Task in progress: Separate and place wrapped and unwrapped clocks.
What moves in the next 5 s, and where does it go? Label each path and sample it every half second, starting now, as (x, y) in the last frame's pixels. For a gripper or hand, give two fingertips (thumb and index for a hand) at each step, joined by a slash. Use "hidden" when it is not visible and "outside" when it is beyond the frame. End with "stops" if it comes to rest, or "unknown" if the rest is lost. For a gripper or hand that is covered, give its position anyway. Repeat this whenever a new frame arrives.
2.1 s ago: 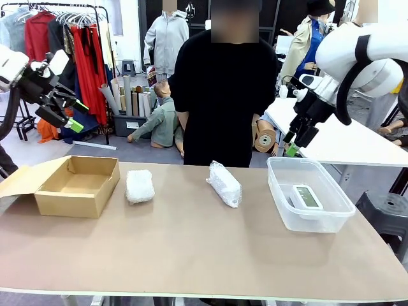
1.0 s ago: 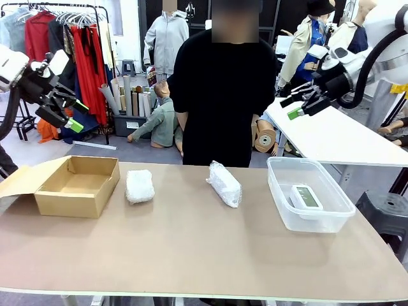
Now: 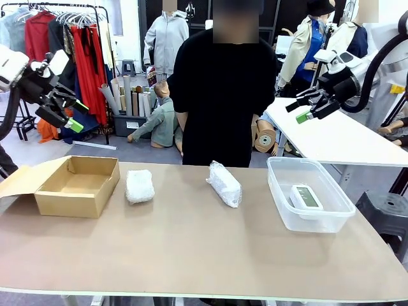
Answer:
hand on the left: outside outside (173, 164)/(168, 168) (154, 140)/(150, 145) (194, 129)/(198, 130) (215, 147)/(220, 161) (212, 146)/(217, 158) (210, 146)/(215, 158) stops
robot's left gripper: (80, 129)/(86, 111) (80, 129)/(86, 111) (80, 129)/(86, 111) (80, 129)/(86, 111) (80, 129)/(86, 111) (80, 129)/(86, 111) (80, 129)/(86, 111) (80, 129)/(86, 111) (87, 131)/(93, 115) (114, 128)/(109, 116) (148, 142)/(142, 129)

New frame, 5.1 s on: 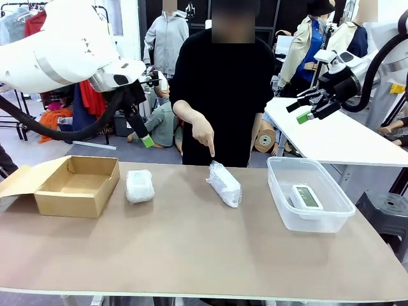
robot's left gripper: (150, 144)/(143, 130) (147, 141)/(141, 127) (150, 141)/(137, 129) (168, 140)/(146, 132) (188, 145)/(164, 138) (199, 156)/(174, 149) (219, 159)/(193, 157) (231, 163)/(205, 162) (231, 164)/(206, 162) (232, 166)/(207, 165) (242, 168)/(216, 171)

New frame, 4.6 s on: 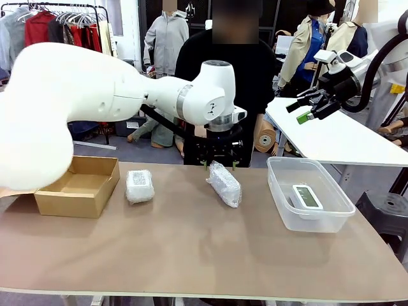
robot's left gripper: (234, 168)/(209, 168) (242, 167)/(217, 171) (241, 168)/(218, 173) (240, 170)/(218, 175) (238, 174)/(217, 179) (236, 180)/(215, 185) (237, 182)/(216, 188) (235, 184)/(218, 188) (233, 186)/(221, 189) (234, 187)/(222, 190) (233, 179)/(220, 180)

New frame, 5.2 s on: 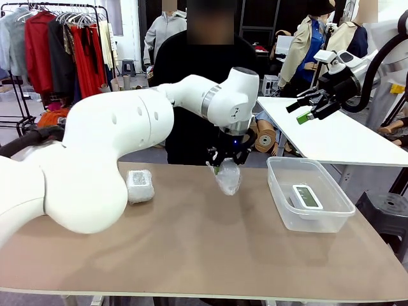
long bubble-wrapped clock: (226, 173) (224, 155) (218, 138) (215, 125) (214, 117) (214, 117) (214, 118) (214, 118) (212, 116) (202, 106) (192, 96)
robot's left gripper: (232, 173)/(219, 173) (231, 154)/(217, 153) (223, 137)/(208, 135) (222, 120)/(206, 118) (222, 115)/(205, 113) (222, 116)/(206, 114) (222, 116)/(206, 114) (222, 116)/(206, 114) (222, 116)/(206, 114) (219, 115)/(203, 112) (201, 96)/(185, 93)

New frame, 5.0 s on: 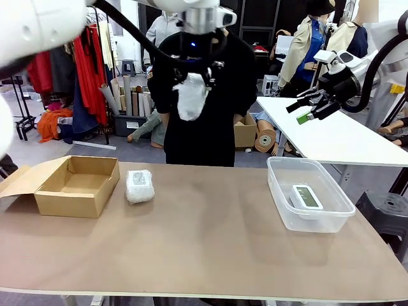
long bubble-wrapped clock: (192, 96) (149, 103) (124, 117) (116, 124) (114, 127) (101, 137) (81, 152) (78, 160) (75, 166) stops
robot's left gripper: (201, 96)/(185, 93) (162, 104)/(146, 101) (136, 120)/(120, 116) (129, 126)/(113, 123) (131, 127)/(115, 123) (113, 141)/(97, 137) (92, 153)/(77, 151) (83, 163)/(68, 162) (86, 165)/(71, 164) stops

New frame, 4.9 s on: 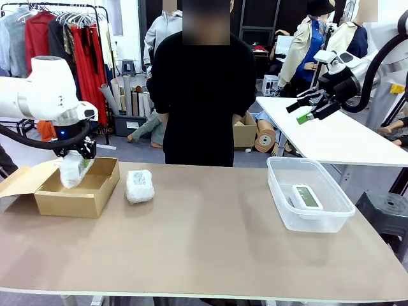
long bubble-wrapped clock: (75, 168) (73, 171) (71, 175) stops
robot's left gripper: (86, 167)/(72, 165) (83, 169)/(69, 168) (82, 174)/(68, 173) (80, 177)/(67, 175) (80, 180)/(67, 178) (79, 181)/(66, 179) (82, 180)/(60, 177) (84, 175)/(60, 171) (85, 164)/(60, 161) stops

